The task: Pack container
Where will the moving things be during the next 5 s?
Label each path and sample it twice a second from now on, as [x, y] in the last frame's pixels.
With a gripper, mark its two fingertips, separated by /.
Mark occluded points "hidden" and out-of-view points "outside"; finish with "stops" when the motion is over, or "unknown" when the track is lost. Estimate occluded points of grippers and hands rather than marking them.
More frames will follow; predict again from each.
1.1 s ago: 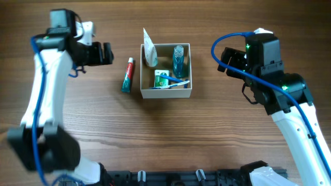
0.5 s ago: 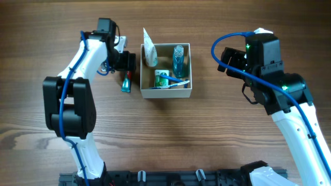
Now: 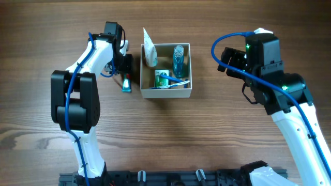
teal and red toothpaste tube: [127, 75] [123, 73] [121, 69] [142, 71] [154, 73] [165, 76] [170, 76] stops
robot's left gripper: [122, 71]/[130, 71] [123, 76]/[124, 76] [122, 60]/[122, 60] [163, 64]/[164, 65] [166, 65]/[170, 76] [145, 54]/[164, 77] [43, 64]/[78, 55] [46, 64]/[78, 54] stops
robot's right gripper: [224, 54]/[253, 62] [224, 54]/[253, 62] [224, 54]/[253, 62] [224, 54]/[253, 62] [224, 54]/[253, 62] [224, 54]/[253, 61] [224, 54]/[253, 62] [224, 54]/[253, 62] [231, 55]/[261, 62] [250, 89]/[279, 94] [238, 102]/[262, 107]

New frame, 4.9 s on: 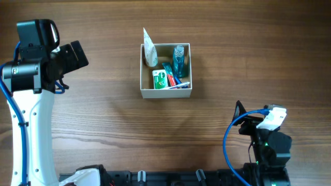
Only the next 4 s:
robot's left gripper: [48, 64]/[79, 54] [48, 64]/[79, 54] [48, 64]/[79, 54] [41, 78]/[79, 69] [71, 97]/[101, 92] [92, 110]/[116, 108] stops

